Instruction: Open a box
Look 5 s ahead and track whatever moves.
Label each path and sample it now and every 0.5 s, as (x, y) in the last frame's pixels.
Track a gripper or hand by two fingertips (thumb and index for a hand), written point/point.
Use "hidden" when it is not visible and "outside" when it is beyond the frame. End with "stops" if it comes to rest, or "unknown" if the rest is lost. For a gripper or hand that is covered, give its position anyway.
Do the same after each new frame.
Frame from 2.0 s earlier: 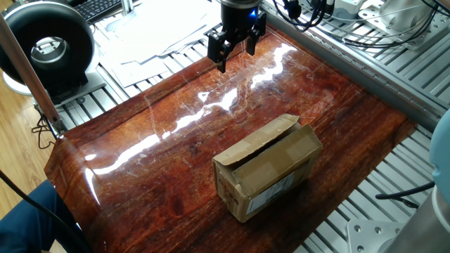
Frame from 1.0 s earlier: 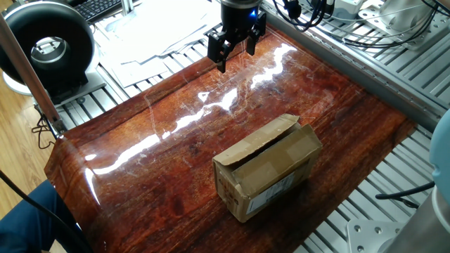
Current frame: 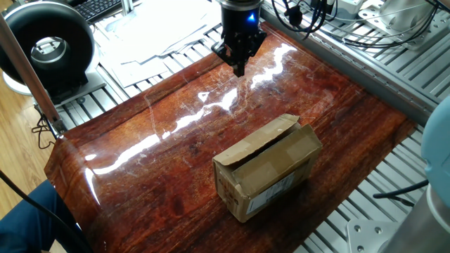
brown cardboard box: (266, 167) (266, 167) (266, 167) (266, 167) (266, 167) (266, 167) (266, 167) (266, 167) (266, 167) (266, 165) (266, 156)
human hand: outside outside outside outside outside outside outside outside outside (99, 219)/(121, 220) (185, 184)/(222, 195)
gripper: (239, 75)/(239, 75) (243, 72)/(243, 72) (244, 68)/(244, 68) (247, 66)/(248, 65) (252, 62)/(252, 62) (247, 62)/(247, 62) (253, 82)/(254, 82) (255, 84)/(255, 84) (255, 78)/(255, 78) (263, 93)/(264, 93) (268, 118)/(268, 118)

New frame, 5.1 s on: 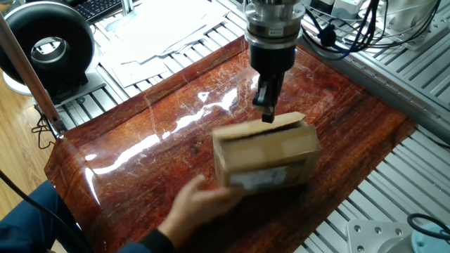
brown cardboard box: (266, 154) (265, 152) (265, 152) (265, 152) (265, 149) (263, 142) (264, 140) (264, 142) (264, 148) (264, 145) (264, 142)
human hand: (202, 177)/(243, 190) (178, 184)/(206, 182) (37, 228)/(48, 218) outside outside outside outside outside outside outside outside
gripper: (268, 121)/(269, 121) (267, 120)/(267, 120) (265, 124)/(265, 124) (263, 131)/(263, 131) (258, 129)/(258, 129) (258, 110)/(258, 109) (258, 100)/(258, 100) (255, 102)/(255, 102) (255, 114)/(255, 113) (258, 113)/(258, 112) (261, 111)/(261, 110)

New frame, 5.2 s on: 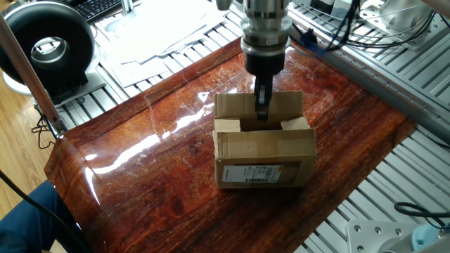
gripper: (262, 120)/(262, 119) (262, 137)/(262, 137) (262, 144)/(262, 144) (261, 145)/(261, 145) (256, 152)/(256, 152) (249, 163)/(249, 162) (246, 164)/(246, 164) (257, 151)/(257, 150) (268, 130)/(268, 129) (281, 130)/(281, 130) (281, 134)/(281, 134)

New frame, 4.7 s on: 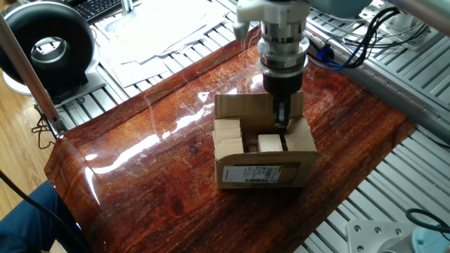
gripper: (282, 131)/(282, 131) (282, 136)/(282, 136) (283, 142)/(283, 141) (290, 141)/(290, 141) (297, 139)/(297, 138) (301, 134)/(301, 134) (305, 131)/(305, 131) (305, 130)/(305, 130) (290, 134)/(289, 133) (275, 143)/(275, 143) (279, 146)/(279, 146)

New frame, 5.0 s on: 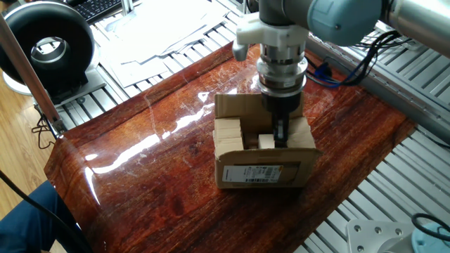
brown cardboard box: (266, 141) (268, 141) (276, 140) (276, 140) (276, 140) (276, 140) (277, 140) stops
gripper: (279, 146)/(279, 146) (287, 143)/(287, 143) (293, 140)/(293, 140) (295, 134)/(295, 134) (302, 128)/(302, 128) (310, 123)/(310, 122) (319, 115)/(318, 115) (319, 116)/(319, 116) (312, 118)/(312, 118) (312, 118)/(312, 117) (307, 120)/(307, 119)

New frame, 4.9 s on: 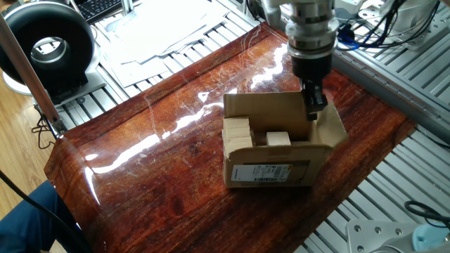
brown cardboard box: (280, 139) (280, 139) (279, 139) (277, 139) (273, 140) (274, 139) (273, 138) (269, 138) (269, 138) (272, 138) (275, 138)
human hand: outside outside outside outside outside (105, 231)/(131, 228) (159, 208)/(184, 194) (196, 194)/(219, 173) (196, 195)/(219, 175) (195, 196)/(216, 183) (193, 197)/(212, 192)
gripper: (311, 119)/(311, 119) (286, 125)/(286, 125) (261, 136)/(261, 136) (250, 140)/(250, 140) (247, 141)/(247, 140) (243, 135)/(243, 134) (224, 129)/(225, 128) (206, 127)/(206, 127) (200, 126)/(200, 126) (208, 103)/(208, 102) (222, 86)/(222, 86)

